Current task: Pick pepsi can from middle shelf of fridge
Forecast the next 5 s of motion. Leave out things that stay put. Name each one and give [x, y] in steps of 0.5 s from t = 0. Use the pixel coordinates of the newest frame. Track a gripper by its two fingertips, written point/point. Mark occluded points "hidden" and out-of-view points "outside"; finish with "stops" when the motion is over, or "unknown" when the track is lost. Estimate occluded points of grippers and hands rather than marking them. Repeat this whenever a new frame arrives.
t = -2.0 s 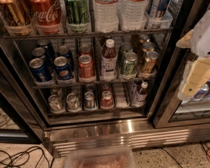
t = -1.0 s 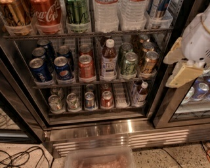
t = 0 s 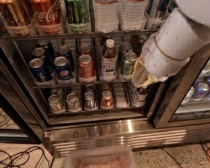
robot gripper: [137, 86]/[133, 79] [123, 93]/[118, 86] [115, 97]/[110, 90] [104, 96]/[99, 89] [93, 94]/[88, 88] [86, 93]/[81, 88] [86, 93]/[81, 88] [82, 88]/[81, 83] [72, 81]/[75, 76] [64, 76]/[72, 72] [64, 76]/[71, 71]

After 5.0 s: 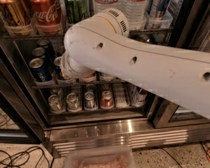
robot gripper: [64, 76]/[71, 71] [61, 74]/[70, 69] [59, 73]/[70, 68] [57, 74]/[71, 66] [53, 75]/[71, 65] [52, 75]/[70, 63] [48, 75]/[69, 61] [46, 76]/[68, 60] [47, 76]/[69, 60] stops

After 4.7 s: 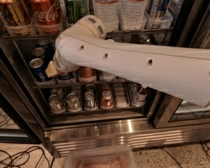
blue pepsi can: [64, 69] [64, 69] [64, 69] [64, 69] [64, 69] [63, 68] [60, 67] [59, 66] [61, 67] [64, 69] [66, 74]
blue pepsi can: hidden hidden hidden hidden hidden [66, 60] [65, 62] [65, 63] [65, 65] [64, 68] [64, 69]
robot gripper: [48, 76]/[69, 60] [48, 76]/[69, 60] [50, 75]/[69, 61] [52, 74]/[69, 61] [53, 74]/[68, 62] [52, 72]/[66, 60] [49, 69]/[63, 58] [47, 68]/[62, 56] [48, 69]/[63, 56] [51, 70]/[66, 58] [52, 74]/[68, 61]

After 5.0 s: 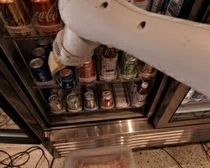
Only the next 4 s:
blue pepsi can: [66, 74] [69, 75] [74, 81] [80, 90] [86, 98] [91, 99] [96, 101] [102, 102] [108, 103]
robot gripper: [52, 74]/[68, 61] [55, 74]/[71, 61] [61, 78]/[75, 66] [67, 84]/[79, 73] [74, 89]/[83, 80] [79, 90]/[87, 81] [85, 92]/[93, 83] [92, 95]/[99, 85] [97, 97]/[104, 87]

